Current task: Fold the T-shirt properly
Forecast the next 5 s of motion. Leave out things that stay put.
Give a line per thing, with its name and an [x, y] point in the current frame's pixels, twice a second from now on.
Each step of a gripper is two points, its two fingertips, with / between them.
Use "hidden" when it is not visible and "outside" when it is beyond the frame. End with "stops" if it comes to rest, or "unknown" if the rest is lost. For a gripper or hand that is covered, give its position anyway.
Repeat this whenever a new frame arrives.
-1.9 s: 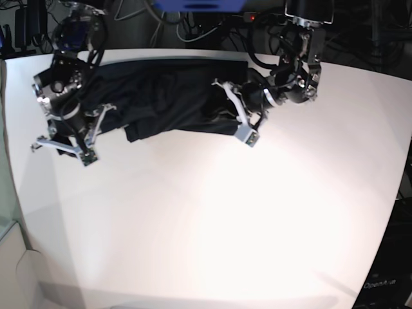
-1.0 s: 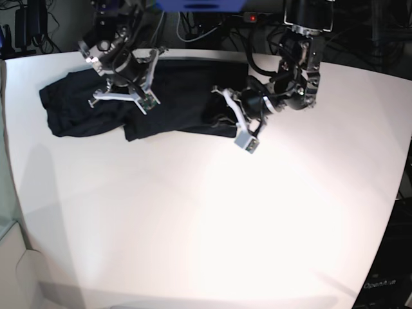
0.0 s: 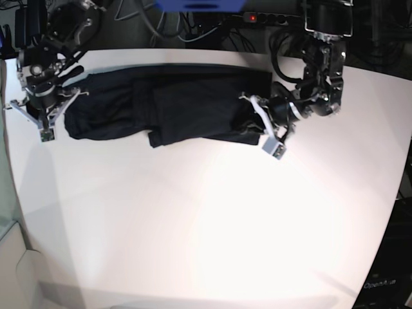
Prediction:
black T-shirt: [169, 104] [171, 105] [173, 106] [173, 106] [174, 106] [173, 107] [172, 107] [173, 108] [174, 108] [176, 107] [186, 108]
robot's left gripper: [234, 127]/[234, 127] [235, 131]/[235, 131] [235, 131]/[235, 131] [236, 131]/[236, 131] [236, 132]/[236, 132] [236, 134]/[236, 134] [237, 134]/[237, 134] [237, 138]/[237, 138] [234, 150]/[234, 150] [292, 152]/[292, 151] [329, 128]/[328, 128]
robot's right gripper: [55, 123]/[51, 124] [71, 113]/[59, 116] [75, 120]/[56, 124] [82, 121]/[59, 126] [103, 111]/[81, 115] [89, 113]/[68, 116] [80, 114]/[59, 117] [86, 114]/[66, 116] [85, 118]/[82, 118] [79, 116]/[77, 116] [105, 124]/[103, 125]

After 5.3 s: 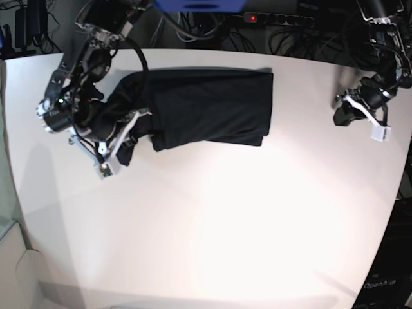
black T-shirt: [192, 109] [210, 109] [229, 108] [240, 106] [252, 104] [259, 103] [265, 102] [265, 102] [260, 101] [252, 100] [257, 100]
robot's left gripper: [335, 123]/[335, 123] [324, 122]/[324, 122] [324, 121]/[324, 121] [324, 121]/[324, 121] [294, 123]/[294, 123] [288, 122]/[288, 122] [290, 121]/[290, 121] [324, 137]/[324, 137] [378, 116]/[377, 116] [377, 111]/[376, 111] [377, 112]/[377, 112]
robot's right gripper: [134, 140]/[132, 141] [200, 136]/[197, 138] [263, 116]/[261, 118] [284, 106]/[282, 108] [297, 107]/[296, 110] [313, 119]/[312, 121] [322, 104]/[321, 107] [322, 107]/[321, 110] [318, 107]/[317, 109] [296, 109]/[295, 111] [309, 98]/[308, 100]

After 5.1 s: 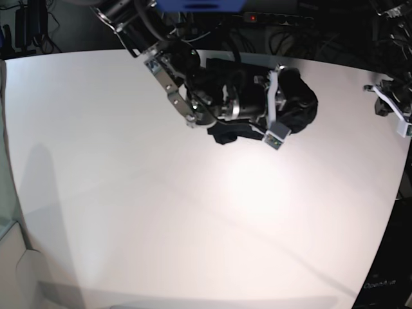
black T-shirt: [258, 100] [256, 99] [253, 99] [252, 99] [248, 99] [256, 99] [262, 100] [262, 100] [250, 108] [239, 117] [239, 117]
robot's left gripper: [376, 112]/[376, 112] [373, 110]/[372, 110] [354, 110]/[354, 110] [329, 113]/[329, 113] [297, 107]/[297, 106] [294, 122]/[293, 122] [302, 179]/[302, 179] [324, 101]/[324, 101] [279, 117]/[279, 117] [271, 165]/[271, 164] [346, 110]/[346, 110]
robot's right gripper: [312, 97]/[311, 99] [314, 94]/[303, 110] [270, 127]/[264, 138] [237, 142]/[235, 145] [199, 148]/[197, 151] [196, 117]/[194, 119] [208, 94]/[207, 96] [178, 127]/[176, 129] [203, 112]/[202, 114] [193, 91]/[191, 93] [138, 102]/[136, 104]

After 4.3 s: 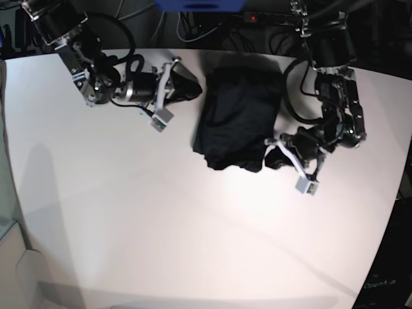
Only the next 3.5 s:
robot's left gripper: [266, 160]/[266, 160] [325, 144]/[325, 144] [342, 72]/[342, 72] [290, 21]/[290, 21] [257, 0]/[256, 0] [273, 15]/[273, 15] [279, 14]/[279, 14] [274, 17]/[274, 17]
robot's right gripper: [201, 91]/[199, 93] [156, 113]/[154, 115] [108, 71]/[105, 73] [103, 13]/[102, 13] [113, 6]/[112, 6] [108, 8]/[107, 8] [116, 11]/[115, 11] [125, 12]/[124, 12]

